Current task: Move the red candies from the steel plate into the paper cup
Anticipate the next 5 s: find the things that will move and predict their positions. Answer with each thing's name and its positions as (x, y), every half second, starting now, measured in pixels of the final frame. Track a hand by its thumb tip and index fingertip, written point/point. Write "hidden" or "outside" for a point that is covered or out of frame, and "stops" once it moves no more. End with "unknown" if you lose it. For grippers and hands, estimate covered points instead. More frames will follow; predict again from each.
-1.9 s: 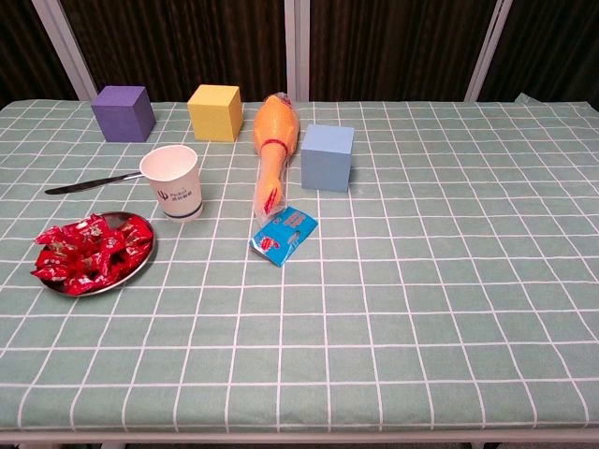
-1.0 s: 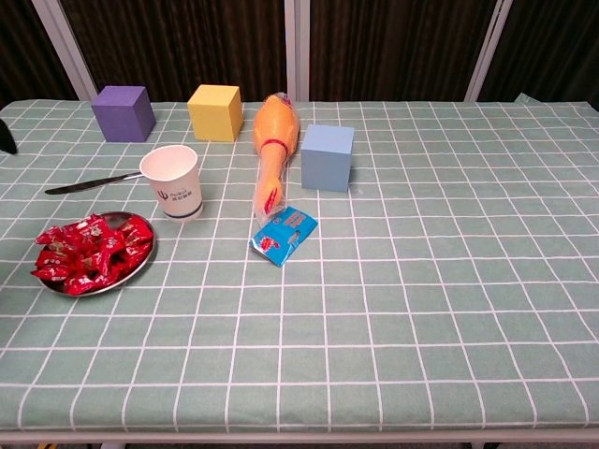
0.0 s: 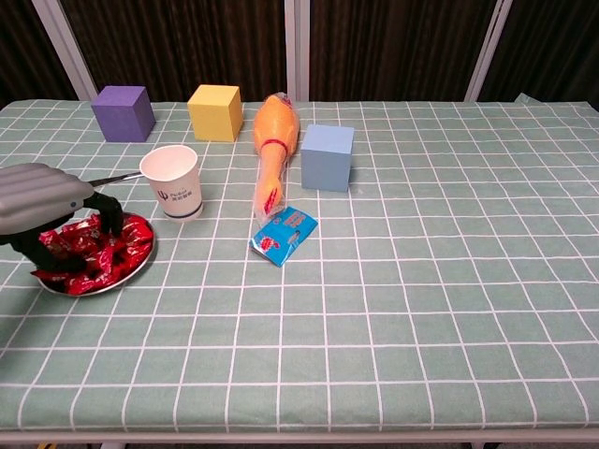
red wrapped candy: (106, 252) (103, 252) (101, 226) (127, 167) (170, 148) (181, 164) hidden hidden hidden hidden hidden
red wrapped candy: (88, 245) (84, 240) (80, 209) (103, 145) (152, 125) (161, 139) (160, 138) (148, 150) hidden hidden hidden
red wrapped candy: (114, 241) (117, 237) (132, 221) (153, 200) stops
left robot hand: (85, 265)/(118, 235) (91, 255)/(110, 240) (96, 222)/(105, 217) (123, 161)/(128, 158) (169, 141)/(173, 139) (175, 157)/(181, 155) (175, 152)/(183, 156) (160, 155)/(179, 149) (140, 144)/(168, 122) (103, 148)/(131, 118) (132, 177)/(161, 145)

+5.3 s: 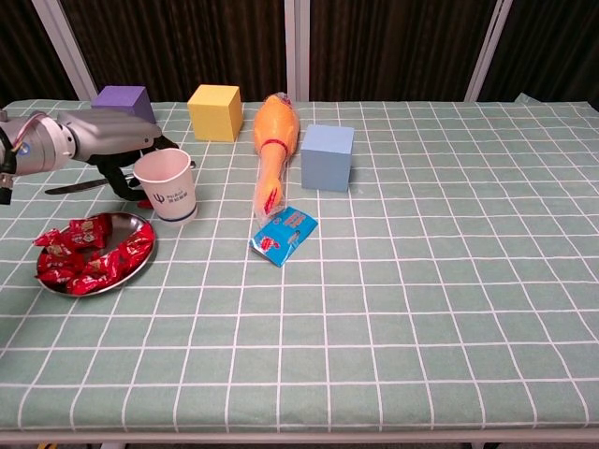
red wrapped candy: (153, 200) hidden (151, 198) hidden hidden hidden (154, 142) (171, 167) hidden hidden hidden
left robot hand: (149, 195)/(180, 161) (149, 196)/(172, 168) (146, 193)/(171, 164) (148, 196)/(163, 176) (149, 195)/(158, 183) (145, 168)/(155, 159) (148, 144)/(163, 135) (147, 157)/(171, 140) (59, 153)/(94, 123) (43, 221)/(76, 198) (51, 248)/(81, 230)

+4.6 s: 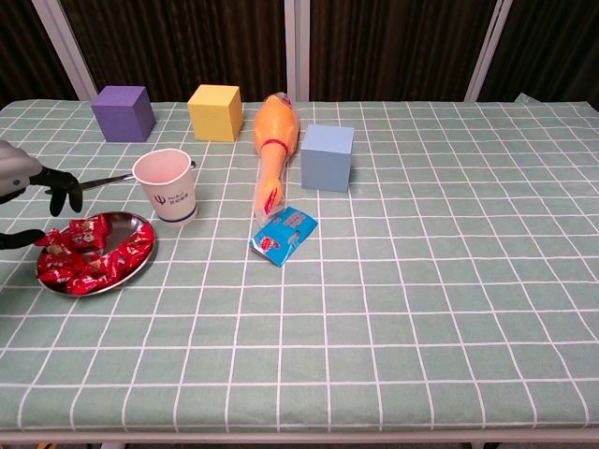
red wrapped candy: (64, 255) (66, 256) (77, 254) (73, 258) (77, 241) (109, 157) (150, 152) hidden hidden hidden hidden
red wrapped candy: (53, 239) (52, 240) (37, 242) (30, 249) (26, 254) stops
red wrapped candy: (55, 263) (56, 264) (62, 266) (59, 270) (66, 264) stops
left robot hand: (45, 234)/(78, 211) (52, 252)/(81, 235) (56, 256)/(76, 242) (62, 256)/(73, 248) (66, 243)/(73, 235) (98, 161)/(104, 150) (139, 154)/(144, 146) (137, 147)/(163, 129) (44, 188)/(74, 167) (22, 246)/(50, 225) (21, 262)/(45, 242)

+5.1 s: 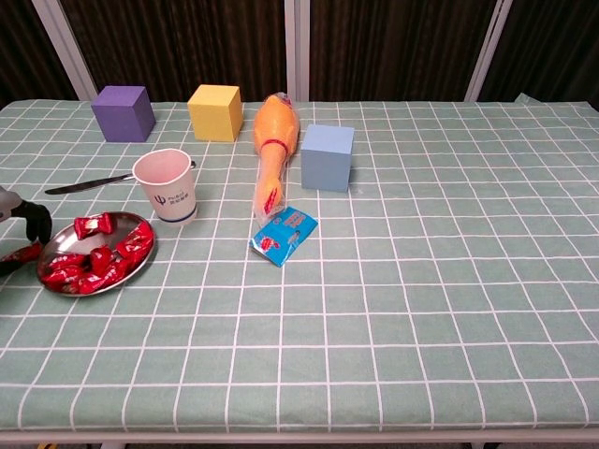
red wrapped candy: (22, 255) (8, 257) (16, 241) (84, 170) (143, 154) (160, 171) (157, 177) stops
red wrapped candy: (67, 263) (67, 263) (67, 263) (67, 263) (67, 263) (67, 263) (67, 263) (67, 263) (67, 260) (52, 259) (56, 241)
red wrapped candy: (62, 277) (62, 277) (62, 277) (62, 277) (62, 277) (62, 277) (62, 277) (62, 277) (70, 274) (77, 270) (79, 269)
left robot hand: (21, 263)/(44, 243) (16, 264)/(26, 253) (26, 249)/(29, 243) (98, 175)/(97, 170) (151, 154)/(155, 149) (144, 145)/(163, 128) (74, 182)/(101, 158) (46, 246)/(72, 224) (59, 269)/(82, 251) (64, 268)/(71, 258) (74, 243)/(70, 238)

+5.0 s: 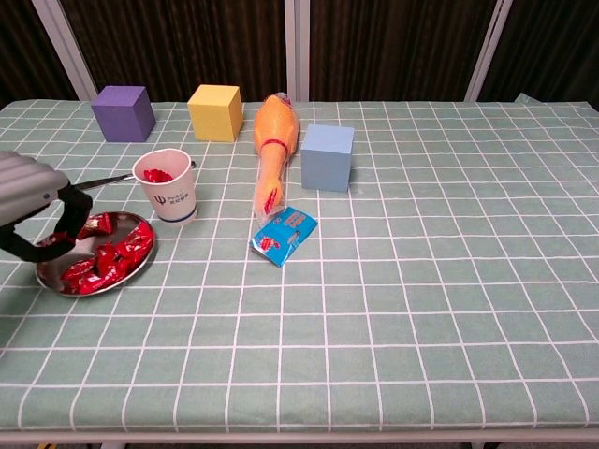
red wrapped candy: (56, 241) (136, 147) (172, 166) stops
red wrapped candy: (105, 257) (105, 257) (105, 257) (105, 257) (105, 257) (106, 258) (104, 260) (98, 262) (95, 265) (95, 231) (138, 154)
red wrapped candy: (79, 269) (79, 269) (79, 269) (79, 269) (79, 269) (79, 269) (80, 267) (68, 267) (65, 261) (78, 257) (81, 256)
left robot hand: (74, 243)/(70, 238) (147, 152)/(143, 145) (159, 160)/(183, 143) (68, 166)/(102, 131) (86, 258)/(121, 233) (73, 274)/(111, 242) (71, 281)/(103, 249) (78, 273)/(91, 256) (83, 267)/(89, 256) (83, 230)/(91, 220) (127, 154)/(134, 145)

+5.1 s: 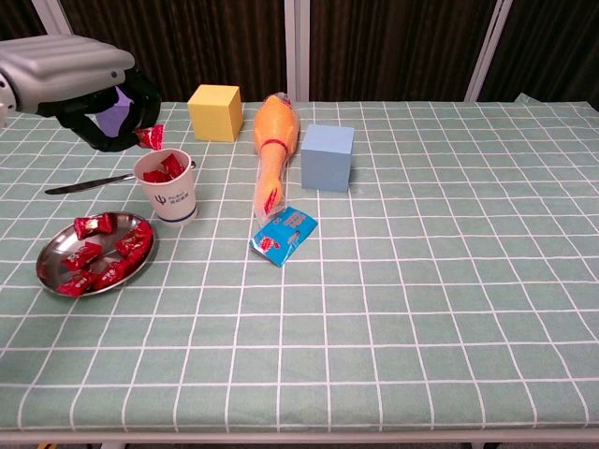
red wrapped candy: (149, 137) (158, 163) stops
red wrapped candy: (81, 256) (81, 256) (81, 256) (81, 256) (84, 256) (82, 257) (77, 243) (129, 143) (152, 158) (150, 171) (149, 172)
left robot hand: (139, 138)/(145, 128) (142, 159)/(159, 152) (111, 141)/(141, 113) (70, 237)/(100, 209) (77, 264)/(101, 241) (77, 268)/(95, 249) (80, 254)/(85, 240) (136, 154)/(137, 141) (154, 161)/(165, 147) (135, 174)/(157, 156) (93, 203)/(112, 184)

